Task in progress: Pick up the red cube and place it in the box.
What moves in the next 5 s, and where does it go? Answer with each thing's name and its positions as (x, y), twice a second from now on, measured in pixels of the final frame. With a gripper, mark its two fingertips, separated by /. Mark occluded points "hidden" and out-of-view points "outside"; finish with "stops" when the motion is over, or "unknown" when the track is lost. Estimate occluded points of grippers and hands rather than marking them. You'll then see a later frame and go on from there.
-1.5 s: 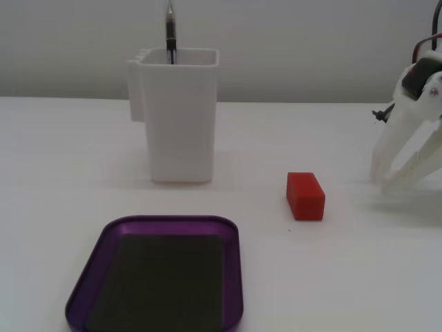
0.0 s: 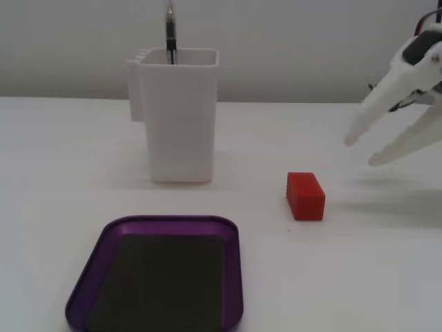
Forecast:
red block: (305, 196) (305, 196) (305, 196) (309, 195) (331, 176) (335, 138) (191, 201) (154, 237) (179, 269) (178, 277) (177, 278)
gripper: (365, 143)/(354, 132) (329, 134)/(297, 121) (320, 179)/(284, 172) (314, 200)/(280, 196) (305, 171)/(296, 169) (300, 144)/(288, 137) (180, 237)/(167, 229) (146, 241)/(137, 235) (185, 270)/(173, 265) (191, 273)/(155, 262) (201, 221)/(153, 206)

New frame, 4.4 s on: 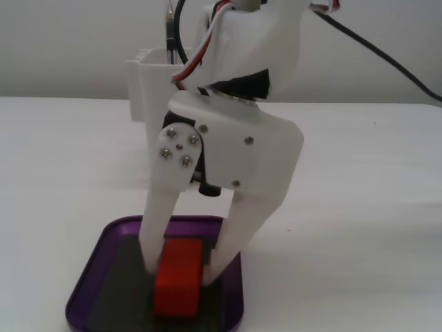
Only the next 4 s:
gripper: (186, 274)/(163, 266) (196, 246)/(149, 232) (274, 138)/(224, 126) (382, 104)/(338, 97) (373, 138)/(340, 125) (379, 181)/(352, 165) (384, 192)/(360, 177) (388, 191)/(387, 191) (388, 191)/(387, 191)

